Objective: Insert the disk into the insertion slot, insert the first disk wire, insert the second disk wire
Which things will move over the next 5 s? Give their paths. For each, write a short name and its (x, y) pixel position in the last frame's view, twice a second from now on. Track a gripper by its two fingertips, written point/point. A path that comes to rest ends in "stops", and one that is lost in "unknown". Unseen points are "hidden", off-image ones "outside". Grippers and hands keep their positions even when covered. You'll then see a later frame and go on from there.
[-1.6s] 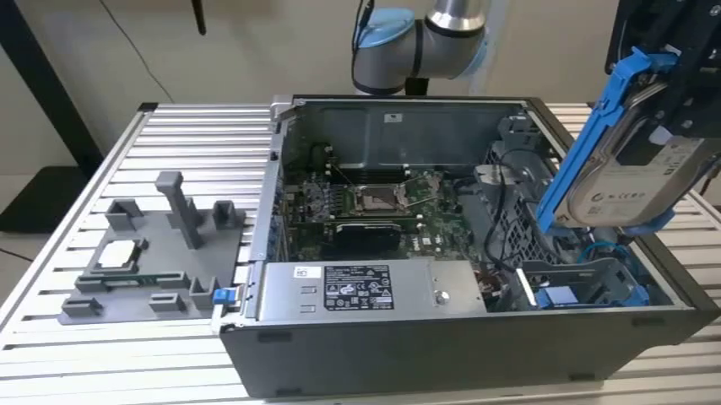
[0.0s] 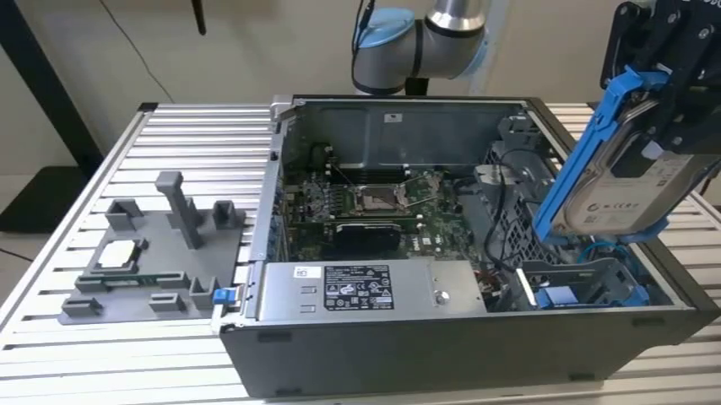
hard disk in blue caddy: (634, 160) (631, 165) (628, 169) (626, 172) (623, 177) (619, 185) (616, 194) (612, 203) (608, 210) (603, 217) (600, 221)
gripper: (615, 164)/(615, 164) (613, 169)/(613, 169) (612, 172)/(612, 172) (610, 176)/(610, 176) (608, 180)/(608, 180) (607, 188)/(607, 188) (606, 197)/(606, 197) (604, 206)/(604, 206) (601, 213)/(601, 213) (597, 219)/(597, 219) (594, 223)/(594, 223)

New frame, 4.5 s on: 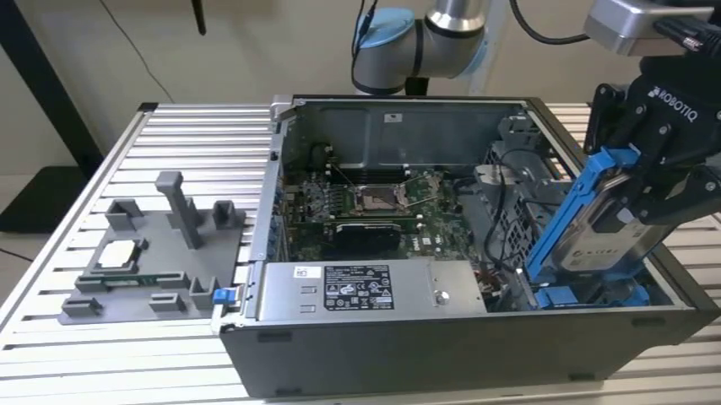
hard disk in blue caddy: (603, 217) (600, 221) (598, 226) (595, 230) (592, 235) (589, 239) (587, 241) (567, 276) (555, 297) stops
gripper: (597, 219)/(597, 219) (594, 223)/(594, 223) (594, 226)/(594, 226) (590, 231)/(590, 231) (586, 236)/(586, 236) (581, 237)/(581, 237) (576, 222)/(593, 248) (567, 195)/(615, 265) (569, 190)/(617, 260) (569, 184)/(615, 253) (565, 176)/(610, 241)

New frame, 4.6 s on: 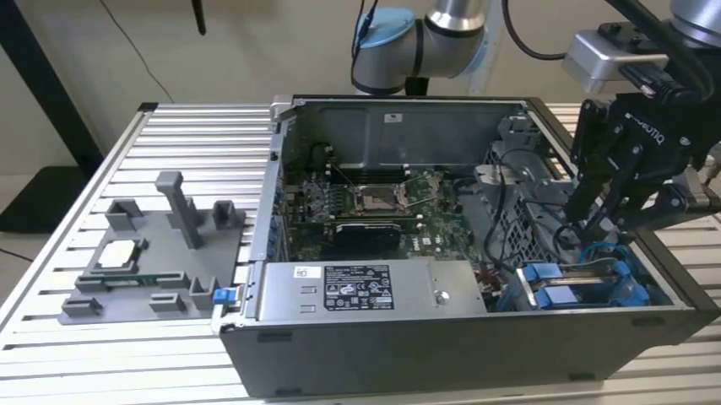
gripper: (568, 183)/(613, 250) (566, 175)/(610, 239) (568, 175)/(612, 238) (566, 177)/(610, 240) (566, 178)/(610, 241) (581, 215)/(581, 215) (581, 215)/(581, 215) (581, 216)/(581, 216) (581, 216)/(581, 216) (587, 217)/(587, 217) (596, 220)/(596, 220)

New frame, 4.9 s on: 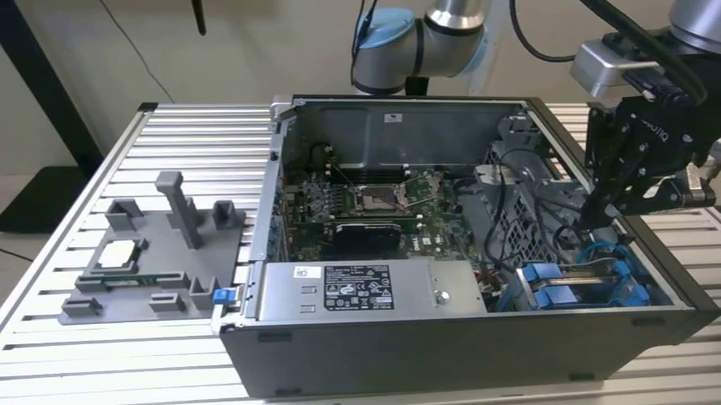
black disk cable: (555, 210) (557, 212) (560, 214) (561, 216) (562, 217) (563, 218) (565, 220) stops
gripper: (595, 219)/(595, 219) (599, 226)/(599, 226) (600, 232)/(600, 232) (600, 232)/(600, 232) (601, 232)/(601, 232) (604, 237)/(604, 237) (603, 242)/(603, 242) (605, 247)/(605, 247) (606, 251)/(606, 251) stops

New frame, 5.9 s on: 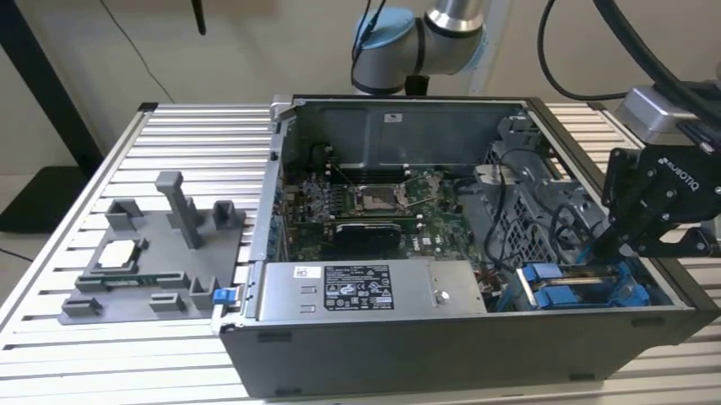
gripper: (604, 255)/(604, 255) (605, 256)/(605, 256) (603, 256)/(603, 256) (602, 256)/(602, 256) (602, 257)/(602, 257) (603, 258)/(603, 258) (602, 259)/(602, 259) (600, 262)/(600, 262) (599, 262)/(599, 262) (587, 225)/(630, 290) (592, 216)/(638, 282)

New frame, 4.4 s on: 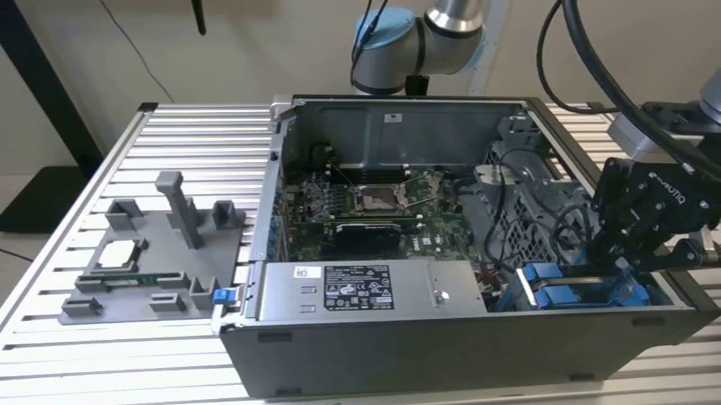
gripper: (586, 225)/(630, 290) (591, 219)/(635, 284) (599, 207)/(647, 273) (605, 199)/(655, 265) (605, 198)/(656, 264) (611, 196)/(662, 260) stops

